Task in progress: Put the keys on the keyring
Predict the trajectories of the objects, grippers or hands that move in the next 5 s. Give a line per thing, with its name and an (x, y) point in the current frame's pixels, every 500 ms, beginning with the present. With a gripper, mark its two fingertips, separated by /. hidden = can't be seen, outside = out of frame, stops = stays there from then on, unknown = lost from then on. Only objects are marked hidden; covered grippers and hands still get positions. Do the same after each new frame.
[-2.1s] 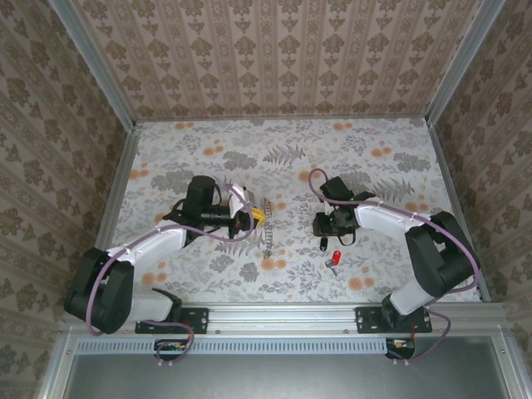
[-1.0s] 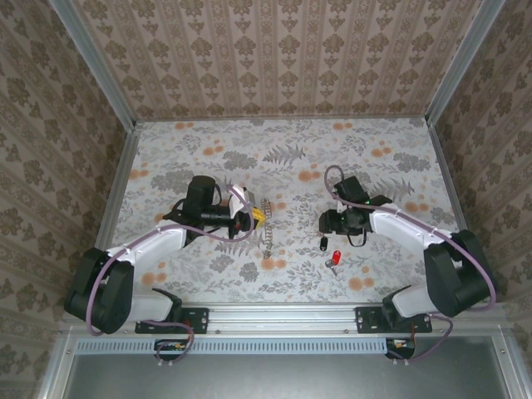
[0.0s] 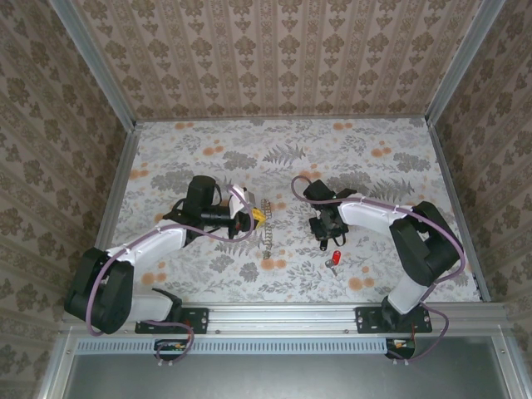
key with black tag: (323, 240) (323, 240) (323, 240) (323, 240) (323, 240) (320, 235) (308, 231) (292, 229) (282, 228) (277, 226) (275, 224)
robot's right gripper: (321, 235)/(327, 234) (323, 234)/(327, 233) (324, 233)/(328, 232) (323, 233)/(327, 233) (324, 234)/(326, 233) (322, 231)/(323, 231) (306, 223)/(307, 223) (290, 223)/(290, 222) (280, 223)/(281, 222) (273, 221)/(274, 220) (273, 218)/(274, 217)

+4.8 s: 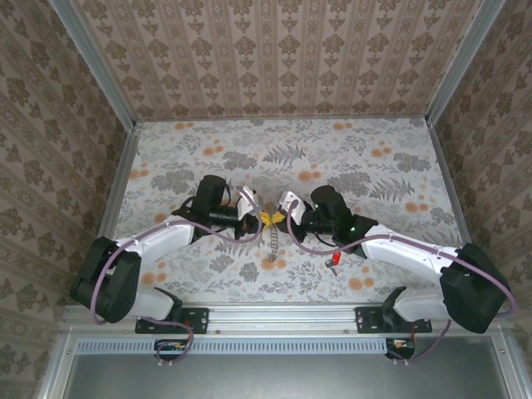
key with black tag: (275, 224) (276, 223) (278, 223) (281, 224) (285, 229) (284, 232) (282, 232) (282, 229) stops
robot's right gripper: (273, 220)/(273, 219) (275, 216)/(276, 216) (278, 217)/(278, 216) (281, 219)/(285, 215) (289, 223)/(295, 217) (284, 226)/(288, 217) (282, 227)/(284, 219) stops

